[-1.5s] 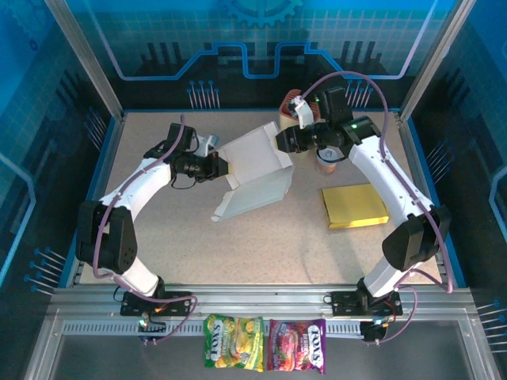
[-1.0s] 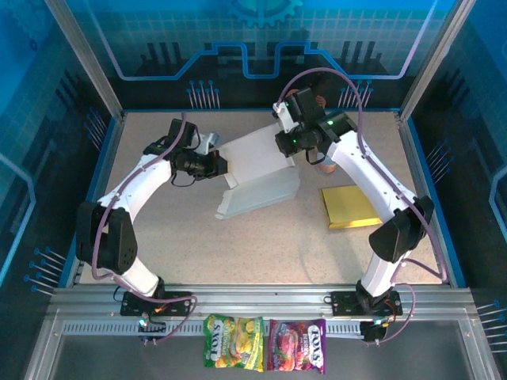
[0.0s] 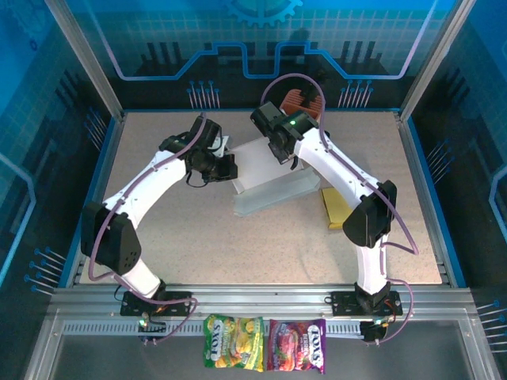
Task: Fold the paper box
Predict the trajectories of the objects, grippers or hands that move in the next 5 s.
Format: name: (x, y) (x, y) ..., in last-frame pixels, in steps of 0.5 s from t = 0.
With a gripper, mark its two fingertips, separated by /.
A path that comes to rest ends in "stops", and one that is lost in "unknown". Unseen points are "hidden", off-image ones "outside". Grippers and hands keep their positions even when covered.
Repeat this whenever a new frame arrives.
white paper box: (271, 174) (264, 189) (257, 203) (254, 207) (253, 208) (252, 209) (252, 210) (252, 210) (253, 212) (259, 213) (264, 206)
robot's left gripper: (235, 177)/(235, 177) (232, 182)/(232, 182) (227, 209)/(229, 208) (228, 206)/(228, 206) (225, 207)/(226, 207) (223, 208)/(225, 207) (221, 203)/(226, 202) (223, 203)/(223, 203) (221, 203)/(224, 203) (222, 195)/(228, 194) (204, 192)/(210, 189)
robot's right gripper: (295, 147)/(296, 147) (293, 158)/(293, 158) (285, 188)/(285, 188) (285, 189)/(285, 189) (284, 191)/(284, 191) (283, 192)/(283, 192) (283, 193)/(284, 193) (283, 194)/(283, 194) (283, 196)/(284, 196) (287, 201)/(287, 200) (295, 203)/(295, 203)

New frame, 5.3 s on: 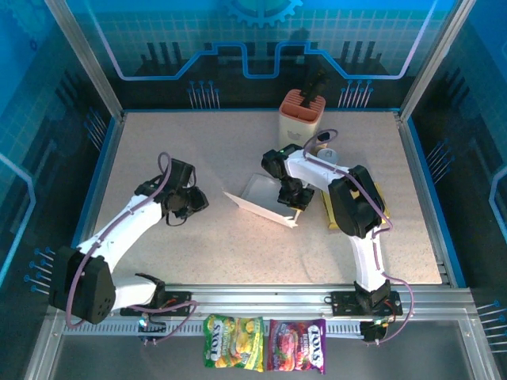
robot's left gripper: (199, 207)/(204, 204) (222, 222)/(226, 219) (231, 211)/(235, 208) (232, 197)/(236, 194) (235, 191)/(239, 188) (228, 188)/(235, 185) (212, 189)/(219, 186) (205, 212)/(212, 209) (200, 200)/(207, 198) (196, 206)/(202, 205) (201, 208)/(207, 206)
robot's right gripper: (301, 210)/(302, 210) (287, 221)/(288, 221) (275, 217)/(286, 227) (248, 181)/(264, 183) (232, 181)/(243, 181) (241, 174)/(242, 174) (255, 151)/(255, 151) (233, 160)/(251, 165) (230, 179)/(242, 181) (237, 180)/(238, 180) (254, 164)/(255, 165)

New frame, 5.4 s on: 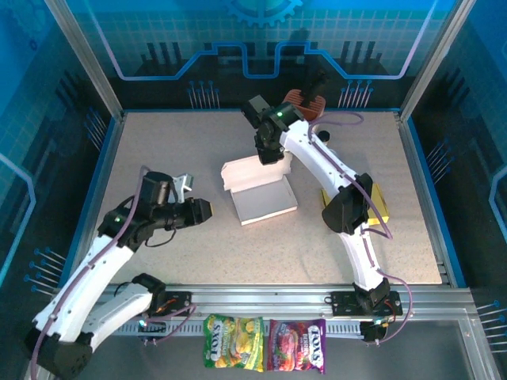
white paper box: (260, 188) (258, 184) (258, 184) (258, 184) (260, 183) (263, 184) (262, 192) (260, 200) stops
robot's left gripper: (205, 212)/(212, 211) (210, 197)/(221, 194) (209, 176)/(219, 174) (216, 172)/(225, 171) (222, 165)/(227, 166) (229, 169)/(229, 169) (226, 177)/(226, 177) (225, 181)/(225, 181) stops
robot's right gripper: (266, 153)/(268, 159) (281, 144)/(291, 152) (298, 164)/(307, 162) (292, 166)/(301, 162) (292, 167)/(300, 163) (292, 164)/(299, 160) (298, 169)/(305, 164) (295, 173)/(300, 166) (290, 173)/(295, 168) (290, 171)/(291, 170) (289, 173)/(291, 171)

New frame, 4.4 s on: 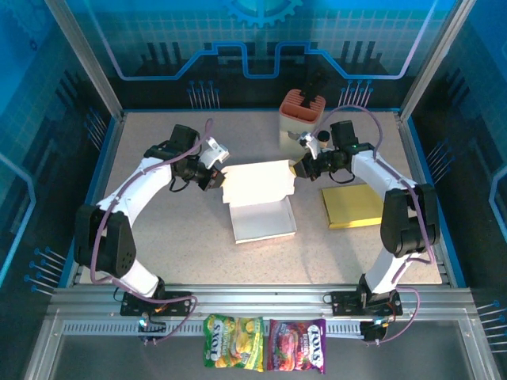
white paper box: (259, 199) (258, 200) (258, 200) (257, 195) (257, 180) (252, 170) (252, 165) (252, 171) (253, 180) (255, 187) (258, 194)
robot's left gripper: (224, 181)/(225, 181) (224, 181)/(224, 182) (224, 181)/(224, 181) (224, 178)/(224, 178) (223, 164)/(223, 164) (220, 143)/(220, 142) (222, 152)/(222, 152) (223, 156)/(223, 156) (227, 172)/(227, 172) (226, 175)/(227, 175) (233, 180)/(234, 180)
robot's right gripper: (290, 170)/(292, 169) (289, 173)/(292, 171) (289, 175)/(289, 174) (288, 176)/(289, 176) (282, 153)/(282, 153) (274, 141)/(275, 141) (274, 141)/(275, 141) (276, 152)/(277, 152) (277, 163)/(281, 163) (265, 178)/(280, 176) (266, 199)/(283, 195)

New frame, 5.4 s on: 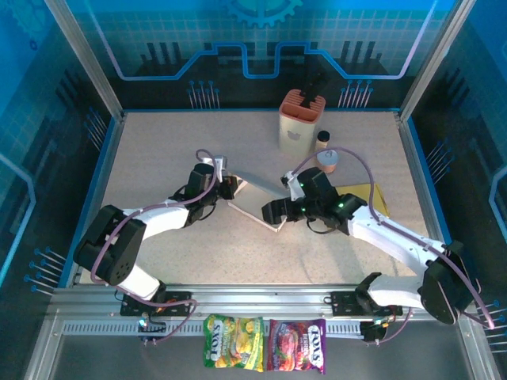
robot's left gripper: (236, 180)/(236, 180) (236, 181)/(237, 181) (238, 181)/(238, 181) (238, 181)/(238, 181) (239, 181)/(239, 181) (237, 189)/(239, 189) (229, 205)/(239, 205) (213, 180)/(224, 175) (233, 192)/(241, 187) (237, 200)/(243, 197) (236, 203)/(242, 201)
robot's right gripper: (264, 213)/(285, 207) (265, 224)/(287, 216) (299, 167)/(313, 175) (290, 185)/(300, 196) (288, 190)/(295, 199) (290, 196)/(295, 202) (290, 200)/(295, 205) (291, 201)/(295, 205) (291, 203)/(296, 207) stops

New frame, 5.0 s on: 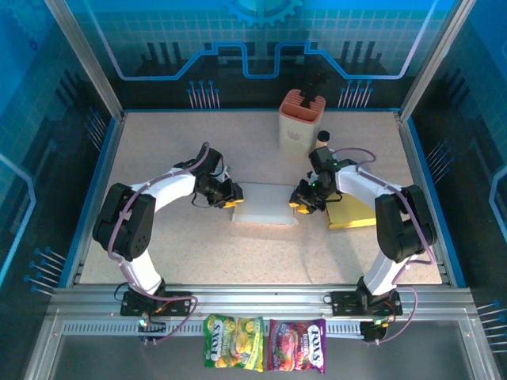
robot's left gripper: (236, 203)/(242, 200) (236, 205)/(242, 202) (227, 199)/(236, 196) (231, 205)/(238, 202) (233, 208)/(238, 207) (233, 209)/(238, 208) (233, 210)/(237, 209) stops
robot's right gripper: (292, 206)/(298, 209) (288, 208)/(300, 213) (290, 211)/(295, 213) (290, 212)/(294, 213) (290, 212)/(294, 213) (288, 212)/(297, 214) (290, 212)/(293, 213) (286, 211)/(298, 215) (281, 206)/(295, 211) (277, 203)/(287, 208) (276, 195)/(282, 199)

